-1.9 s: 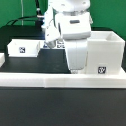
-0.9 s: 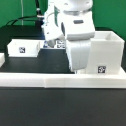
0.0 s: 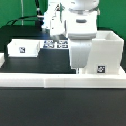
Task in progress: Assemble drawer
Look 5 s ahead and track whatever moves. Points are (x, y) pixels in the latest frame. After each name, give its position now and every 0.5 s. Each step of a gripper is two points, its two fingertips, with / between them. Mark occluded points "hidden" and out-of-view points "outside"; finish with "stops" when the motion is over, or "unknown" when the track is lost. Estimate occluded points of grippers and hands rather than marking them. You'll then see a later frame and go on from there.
white drawer with knob: (93, 66) (94, 65) (95, 65) (95, 65) stops
gripper: (75, 65)/(73, 51) (74, 66)/(72, 51) (77, 69)/(75, 53) (73, 67)/(72, 51) (58, 59)/(55, 45) (56, 50)/(56, 41) (52, 51)/(54, 42) (39, 44)/(50, 37) (36, 43)/(52, 38) (34, 40)/(52, 38) (33, 41)/(50, 40)

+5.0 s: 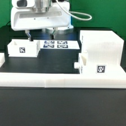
white drawer with knob: (24, 48) (24, 48) (24, 48) (26, 49) (29, 49) (37, 48) (43, 48) (48, 49) (52, 50) (56, 50) (60, 50)
gripper: (33, 41)/(50, 40) (30, 45)/(47, 44) (29, 50)/(45, 49) (37, 50)/(40, 49) (38, 50)/(39, 49) (47, 46)/(48, 46) (52, 46)/(53, 45) (50, 50)/(50, 49) (48, 50)/(48, 49) (48, 49)/(48, 48) (56, 47)/(56, 46)

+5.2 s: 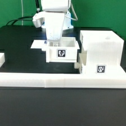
white drawer with knob: (61, 50) (65, 53) (70, 53) (74, 53) (76, 53) (76, 53) (77, 53) (77, 53) (77, 53) (77, 53) (81, 53)
gripper: (55, 47)/(55, 47) (58, 49)/(58, 49) (62, 50)/(62, 50) (68, 50)/(68, 50) (68, 51)/(68, 51) (68, 51)/(68, 51) (70, 46)/(69, 41) (58, 36)/(57, 30) (50, 42)/(49, 35) (54, 53)/(54, 45) (58, 54)/(60, 46)

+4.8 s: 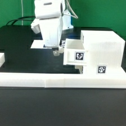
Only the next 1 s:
white drawer with knob: (79, 52) (85, 54) (91, 54)
gripper: (57, 54)/(58, 46) (61, 57)/(63, 49) (65, 57)/(66, 49)

